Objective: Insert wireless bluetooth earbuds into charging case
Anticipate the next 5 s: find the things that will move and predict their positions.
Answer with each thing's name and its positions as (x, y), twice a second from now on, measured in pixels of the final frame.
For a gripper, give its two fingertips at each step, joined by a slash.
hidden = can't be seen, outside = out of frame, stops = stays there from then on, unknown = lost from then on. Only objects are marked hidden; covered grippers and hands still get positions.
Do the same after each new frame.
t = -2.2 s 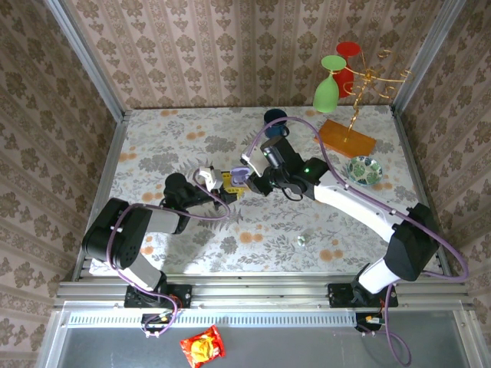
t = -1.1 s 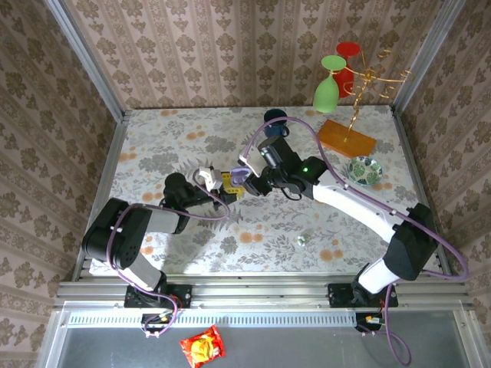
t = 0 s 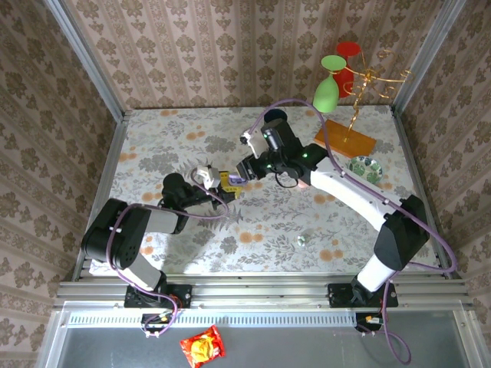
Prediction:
lavender earbud charging case: (237, 179) (237, 168) (239, 166) (241, 165) (270, 175) (297, 191) (302, 197) stops
mint green earbud charging case: hidden (252, 169) (252, 169) (252, 169) (252, 169) (252, 169) hidden hidden hidden (251, 171) (256, 182)
robot's left gripper: (239, 178)/(242, 186) (237, 167)/(241, 175) (241, 162)/(245, 170) (243, 163)/(248, 171) (234, 158)/(248, 180) (233, 160)/(248, 181) (242, 160)/(254, 179) (248, 160)/(260, 177) (250, 169)/(254, 176) (246, 177)/(250, 183) (251, 183)/(254, 191)
robot's right gripper: (237, 167)/(243, 162) (253, 155)/(263, 158) (242, 160)/(248, 166) (243, 163)/(244, 165) (270, 166)/(273, 169) (299, 193)/(303, 196) (305, 183)/(319, 192) (308, 182)/(323, 190) (308, 183)/(322, 190) (297, 183)/(310, 190) (267, 178)/(276, 184)

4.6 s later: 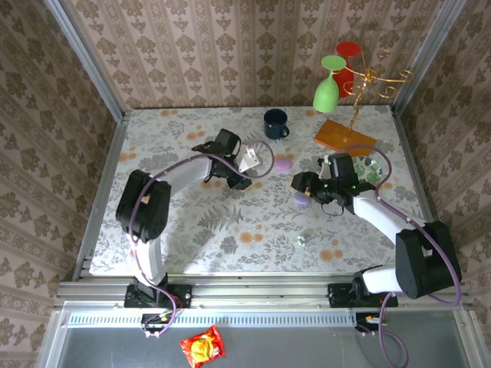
mint green earbud charging case: (251, 171) (257, 185) (259, 183) (256, 173) (252, 158) (249, 152) (246, 155) (245, 156) (246, 157) (248, 161) (248, 166)
robot's left gripper: (247, 175)/(250, 182) (252, 184)/(255, 192) (255, 181)/(258, 189) (247, 172)/(257, 191) (237, 151)/(249, 172) (240, 146)/(250, 166) (245, 150)/(251, 165) (248, 152)/(253, 166) (249, 154)/(252, 164) (251, 158)/(253, 167) (251, 167)/(251, 176)
robot's right gripper: (291, 182)/(303, 188) (263, 177)/(272, 183) (258, 179)/(262, 182) (260, 173)/(262, 176) (258, 155)/(258, 158) (255, 153)/(254, 157) (252, 155)/(251, 159) (252, 157)/(251, 161) (252, 158)/(251, 162) (253, 155)/(252, 165) (257, 175)/(266, 165)

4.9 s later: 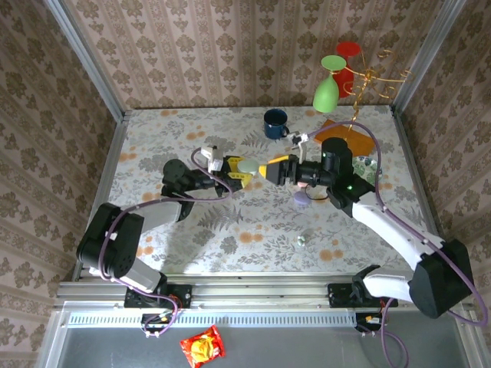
mint green earbud charging case: (248, 166) (247, 169) (247, 173) (249, 174) (250, 174) (251, 173) (251, 172) (252, 171) (251, 169) (245, 163) (240, 159)
robot's left gripper: (251, 166)/(252, 175) (252, 171)/(252, 180) (252, 174)/(252, 183) (254, 178)/(253, 187) (254, 178)/(254, 187) (255, 174)/(254, 189) (257, 173)/(256, 186) (257, 173)/(256, 185) (257, 175)/(256, 184) (249, 166)/(250, 174) (244, 161)/(245, 169)
robot's right gripper: (259, 168)/(268, 162) (254, 177)/(267, 163) (255, 170)/(268, 157) (252, 168)/(257, 162) (253, 167)/(254, 166) (256, 162)/(258, 160) (255, 163)/(256, 161) (254, 164)/(256, 162) (254, 165)/(256, 162) (267, 169)/(279, 157) (293, 205)/(307, 204)

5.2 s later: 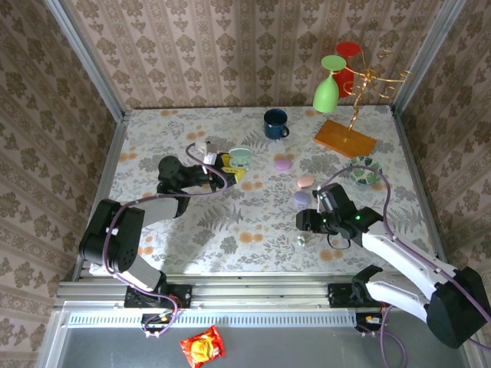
mint green earbud charging case: (240, 159) (240, 159) (240, 160) (240, 161) (240, 162) (240, 163) (239, 164) (232, 160) (218, 153) (210, 152) (210, 152)
robot's left gripper: (244, 161)/(245, 170) (244, 161)/(245, 170) (244, 163)/(245, 171) (243, 164)/(245, 172) (243, 165)/(245, 173) (243, 165)/(245, 173) (243, 167)/(244, 175) (243, 167)/(244, 175) (217, 154)/(220, 161) stops
robot's right gripper: (297, 219)/(310, 220) (292, 233)/(304, 235) (285, 232)/(295, 234) (284, 231)/(297, 232) (282, 238)/(295, 239) (284, 239)/(298, 240) (283, 242)/(296, 243) (280, 254)/(293, 253) (275, 247)/(289, 241) (279, 252)/(285, 248) (285, 254)/(291, 250)

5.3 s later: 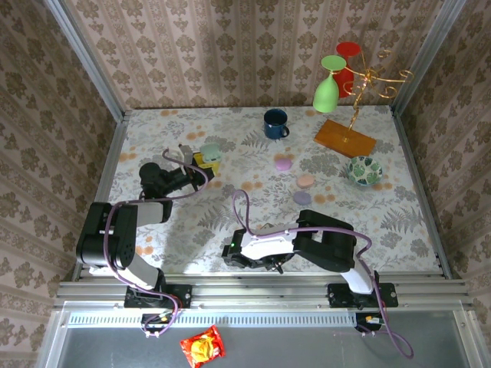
mint green earbud charging case: (210, 153) (213, 154) (220, 158) (233, 168) (240, 175) (242, 178) (242, 178) hidden (239, 173) stops
robot's left gripper: (214, 156)/(219, 162) (216, 157)/(220, 163) (222, 159)/(226, 166) (238, 171)/(240, 179) (244, 175)/(246, 185) (246, 177)/(248, 187) (246, 178)/(248, 188) (246, 178)/(248, 189) (243, 175)/(246, 185) (239, 171)/(242, 180) (239, 172)/(242, 181)
robot's right gripper: (287, 255)/(292, 251) (288, 252)/(292, 250) (278, 231)/(283, 230) (266, 204)/(271, 205) (252, 188)/(256, 188) (241, 180)/(243, 181) (237, 179)/(240, 179) (234, 179)/(240, 180) (249, 183)/(257, 184) (287, 223)/(297, 225) (285, 240)/(295, 244)

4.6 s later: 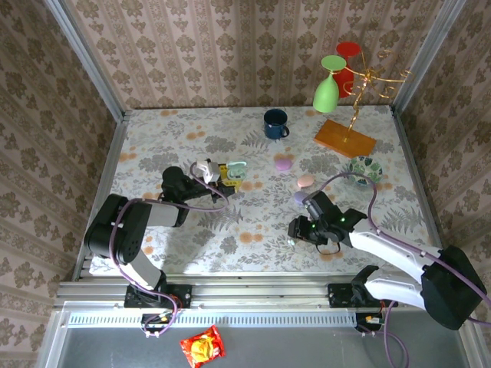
mint green earbud charging case: (236, 171) (236, 173) (235, 172) (232, 168) (226, 163) (213, 158) (210, 157) (209, 157) (209, 157) (214, 160) (218, 164)
mint green earbud: (292, 242) hidden hidden (275, 238) (269, 233) hidden hidden hidden hidden hidden hidden
mint green earbud: (236, 174) (236, 176) (235, 175) (232, 171) (226, 166) (213, 161) (211, 160) (210, 160) (210, 160) (214, 163) (218, 167)
robot's left gripper: (239, 171)/(242, 180) (239, 172)/(242, 181) (238, 172)/(241, 182) (234, 168)/(238, 177) (228, 164)/(233, 171) (215, 160)/(221, 166) stops
robot's right gripper: (289, 231)/(300, 234) (284, 241)/(294, 245) (277, 237)/(287, 241) (267, 232)/(277, 236) (256, 220)/(265, 223) (249, 228)/(261, 221) (261, 237)/(268, 227) (264, 237)/(269, 227) (267, 235)/(271, 228) (269, 233)/(271, 229) (269, 218)/(271, 215)

